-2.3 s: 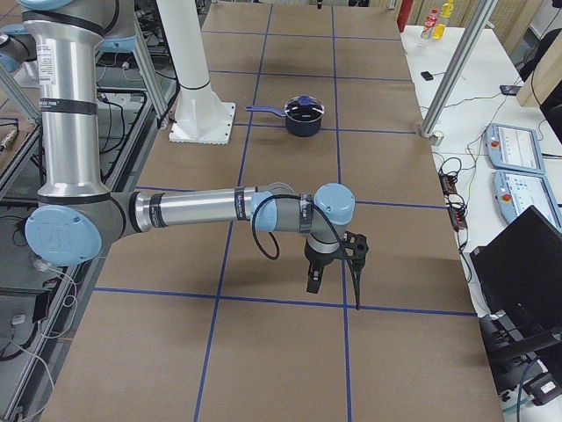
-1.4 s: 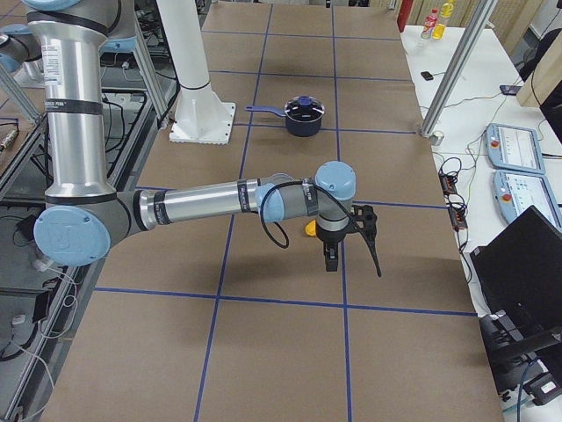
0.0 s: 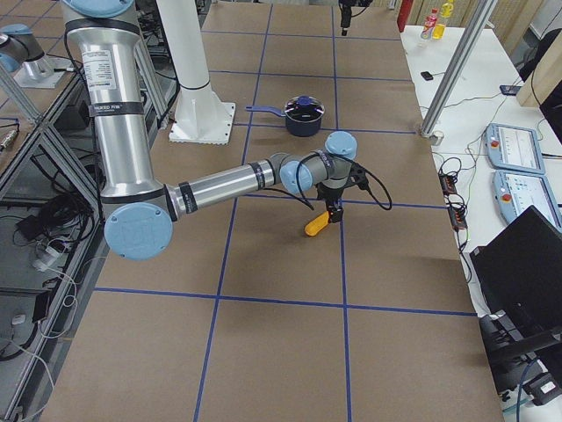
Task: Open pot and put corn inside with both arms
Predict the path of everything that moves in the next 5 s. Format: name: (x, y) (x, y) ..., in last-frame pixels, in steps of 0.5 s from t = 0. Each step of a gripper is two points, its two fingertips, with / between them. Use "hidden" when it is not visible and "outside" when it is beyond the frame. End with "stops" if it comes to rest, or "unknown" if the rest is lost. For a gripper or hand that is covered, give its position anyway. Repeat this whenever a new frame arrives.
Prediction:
yellow corn cob: (320, 222) (320, 222) (320, 222) (320, 222) (320, 222) (320, 222) (320, 222) (322, 222) (324, 222) (331, 212) (336, 200)
robot's left gripper: (343, 26)/(344, 34) (339, 40)/(340, 49) (338, 45)/(338, 55) (336, 49)/(335, 59) (335, 50)/(334, 61) (334, 52)/(333, 62) (334, 52)/(333, 62) (334, 52)/(333, 62) (334, 52)/(333, 62) (333, 53)/(332, 63) (327, 64)/(325, 76)
robot's right gripper: (320, 200)/(330, 221) (320, 201)/(331, 219) (317, 202)/(329, 219) (314, 208)/(328, 224) (313, 210)/(326, 226) (312, 214)/(325, 228) (311, 217)/(322, 230) (311, 221)/(321, 232) (316, 222)/(323, 229) (323, 216)/(329, 223) (330, 199)/(337, 206)

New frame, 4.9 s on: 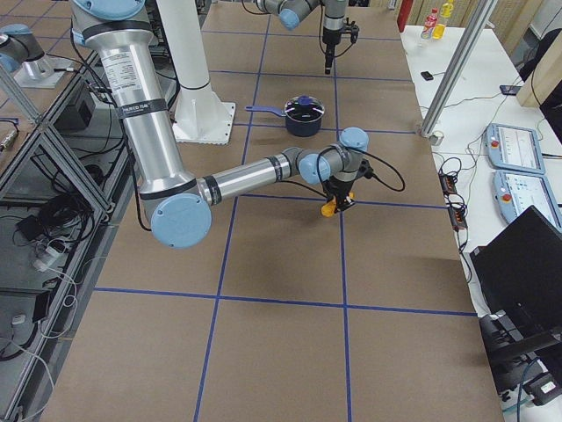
yellow corn cob: (336, 204) (337, 186) (337, 168) (336, 163) (336, 163) (335, 164) stops
robot's left gripper: (329, 61)/(327, 72) (324, 76)/(322, 87) (321, 88)/(319, 99) (316, 91)/(314, 102) (313, 93)/(310, 104) (309, 95)/(307, 105) (306, 96)/(303, 105) stops
robot's right gripper: (329, 204)/(335, 211) (332, 180)/(339, 187) (332, 165)/(337, 172) (330, 162)/(336, 170) (329, 163)/(335, 170) stops

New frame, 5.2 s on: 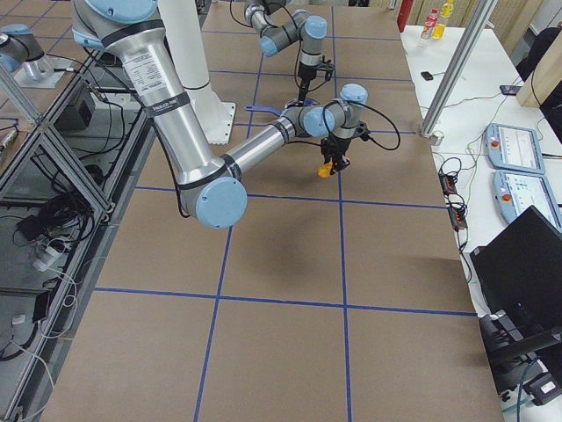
yellow corn cob: (331, 166) (331, 166) (331, 166) (331, 166) (331, 166) (331, 166) (329, 153) (325, 138) (322, 124) (317, 114) (312, 103)
glass lid with blue knob: (304, 107) (304, 107) (304, 107) (304, 107) (305, 106) (305, 105) hidden hidden hidden hidden (341, 66)
robot's left gripper: (304, 96)/(300, 106) (305, 97)/(302, 106) (304, 98)/(302, 107) (305, 99)/(302, 107) (304, 99)/(302, 107) (307, 97)/(304, 104) (315, 89)/(313, 96) (323, 80)/(321, 87) (330, 68)/(327, 74) (335, 59)/(333, 65) (337, 57)/(334, 63)
robot's right gripper: (325, 166)/(331, 173) (325, 167)/(331, 173) (325, 167)/(331, 174) (325, 167)/(331, 174) (325, 168)/(331, 174) (325, 168)/(331, 174) (325, 162)/(331, 169) (323, 143)/(328, 149) (313, 120)/(318, 127) (308, 103)/(313, 110) (306, 101)/(310, 107)

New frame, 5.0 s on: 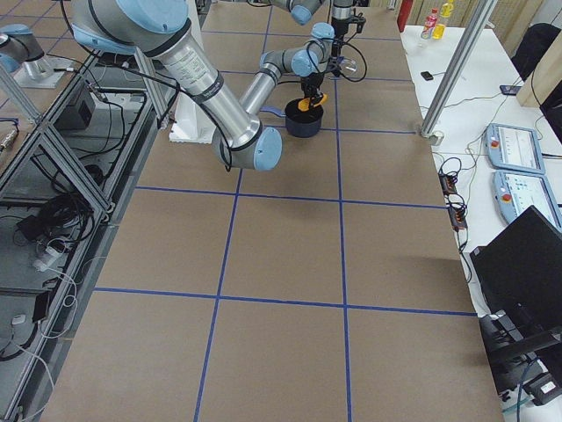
yellow corn cob: (312, 102) (308, 112) (305, 119) stops
robot's left gripper: (337, 57)/(334, 63) (336, 56)/(333, 62) (336, 50)/(332, 56) (328, 45)/(324, 51) (322, 42)/(318, 47) (321, 40)/(317, 46) (318, 43)/(314, 48) (318, 44)/(315, 49) (318, 45)/(315, 50) (321, 43)/(316, 50) (333, 25)/(328, 33)
robot's right gripper: (306, 102)/(310, 107) (303, 103)/(309, 111) (307, 94)/(318, 107) (320, 88)/(331, 102) (322, 91)/(334, 105) (323, 96)/(335, 110) (323, 97)/(336, 110) (324, 96)/(336, 110) (325, 95)/(337, 109) (326, 97)/(338, 111) (333, 115)/(346, 129)

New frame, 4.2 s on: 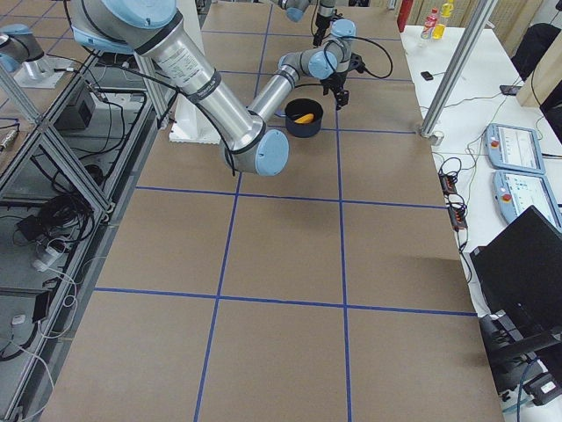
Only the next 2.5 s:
robot's left gripper: (319, 45)/(315, 50) (324, 40)/(319, 47) (337, 17)/(332, 24) outside/(336, 7) outside/(335, 3) outside/(333, 4)
robot's right gripper: (325, 95)/(337, 109) (326, 102)/(338, 116) (342, 120)/(355, 135) (361, 158)/(373, 176) (354, 220)/(359, 245) (328, 253)/(327, 283)

